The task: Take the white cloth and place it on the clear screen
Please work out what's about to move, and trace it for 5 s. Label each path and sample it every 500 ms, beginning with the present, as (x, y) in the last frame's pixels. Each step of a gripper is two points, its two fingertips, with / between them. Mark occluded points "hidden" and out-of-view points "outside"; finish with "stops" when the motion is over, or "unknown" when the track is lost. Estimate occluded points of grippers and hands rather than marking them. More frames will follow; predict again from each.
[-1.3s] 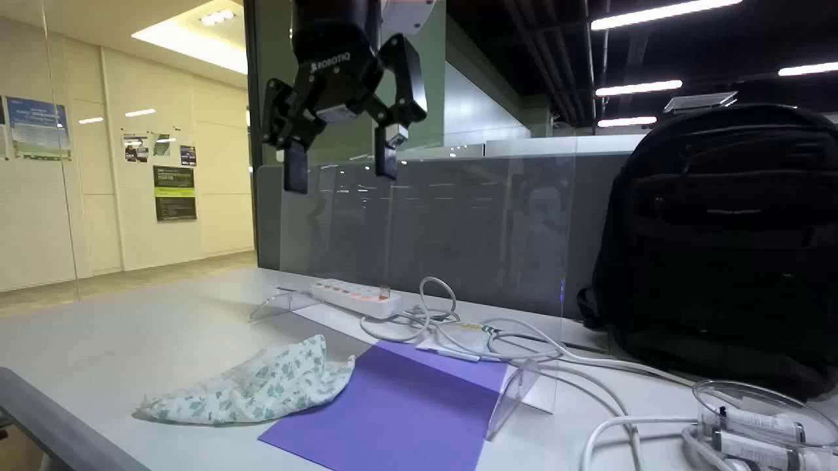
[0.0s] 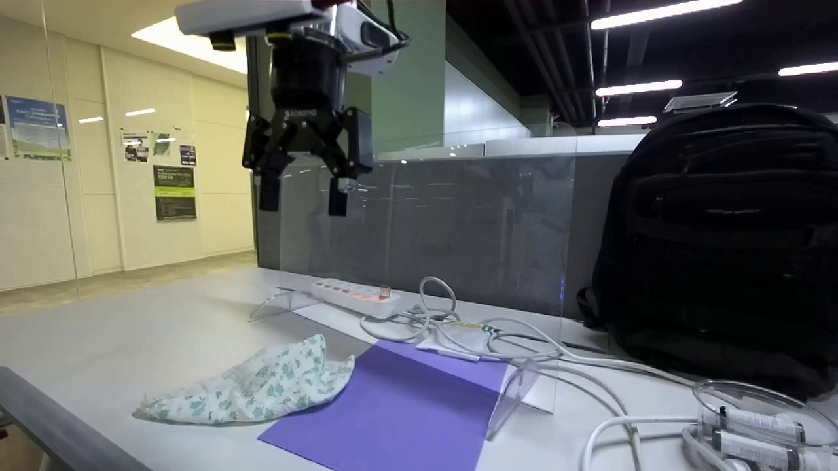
white cloth with green pattern: (263, 389) (263, 389) (263, 389) (263, 389) (263, 389) (264, 389) (265, 389) (269, 384) (268, 359) (265, 323) (278, 300)
gripper: (336, 215)/(273, 212) (350, 249)/(298, 249) (351, 263)/(300, 264) (336, 287)/(285, 285) (341, 316)/(292, 314) (335, 342)/(288, 338) (319, 350)/(296, 348) (310, 342)/(309, 342) (298, 299)/(297, 299) (291, 232)/(290, 232) (287, 186)/(286, 186)

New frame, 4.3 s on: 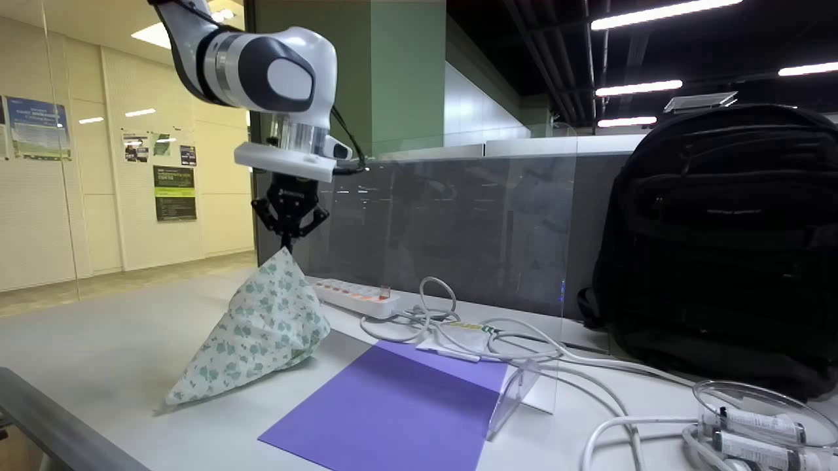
white cloth with green pattern: (261, 331) (274, 307) (287, 284) (300, 236) (312, 196) (322, 169) (336, 156) (354, 164) (373, 190) stops
gripper: (287, 256)/(286, 255) (288, 181)/(286, 181) (292, 192)/(291, 192) (303, 148)/(302, 148) (311, 93)/(310, 93) (341, 50)/(340, 50) (351, 56)/(350, 57) (393, 66)/(392, 66) (406, 99)/(405, 99) (420, 118)/(420, 119) (438, 136)/(437, 137)

